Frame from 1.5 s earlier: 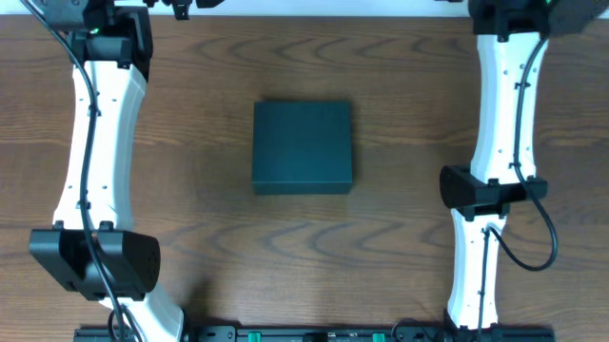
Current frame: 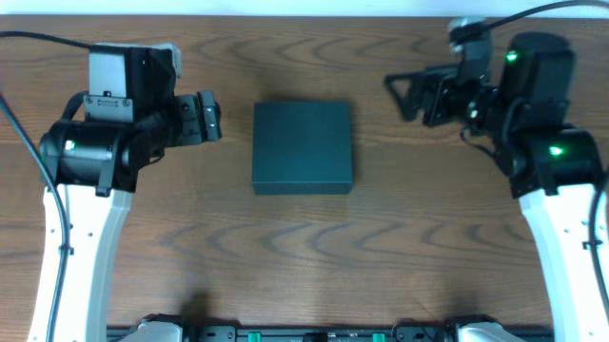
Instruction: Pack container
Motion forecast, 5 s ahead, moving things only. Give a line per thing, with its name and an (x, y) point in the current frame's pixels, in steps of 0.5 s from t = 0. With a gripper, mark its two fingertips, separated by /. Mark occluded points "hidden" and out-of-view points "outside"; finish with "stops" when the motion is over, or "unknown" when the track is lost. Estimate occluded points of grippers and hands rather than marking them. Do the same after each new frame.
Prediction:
robot's left gripper: (168, 115)/(218, 110) (167, 142)/(219, 133) (103, 161)/(164, 147) (87, 233)/(136, 205) (123, 243)/(167, 221) (129, 239)/(173, 220) stops
robot's right gripper: (383, 81)/(422, 73) (375, 122)/(417, 119) (375, 122)/(417, 119) (375, 122)/(417, 120) (375, 122)/(417, 120) (375, 122)/(417, 120) (375, 122)/(417, 120) (375, 122)/(417, 120) (432, 161)/(494, 146) (424, 215)/(477, 205) (419, 231)/(470, 222)

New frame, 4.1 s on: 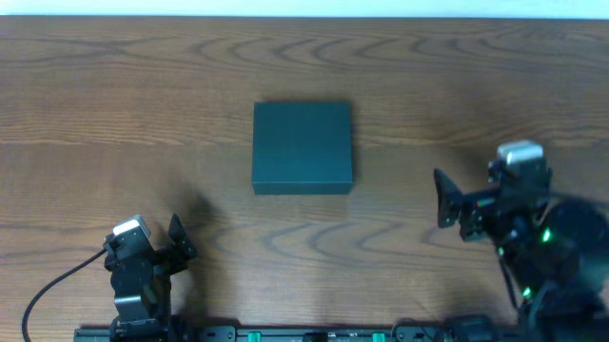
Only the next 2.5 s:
robot's right gripper: (436, 173)/(498, 159) (422, 219)/(475, 210) (418, 234)/(468, 225) (414, 237)/(462, 229) stops

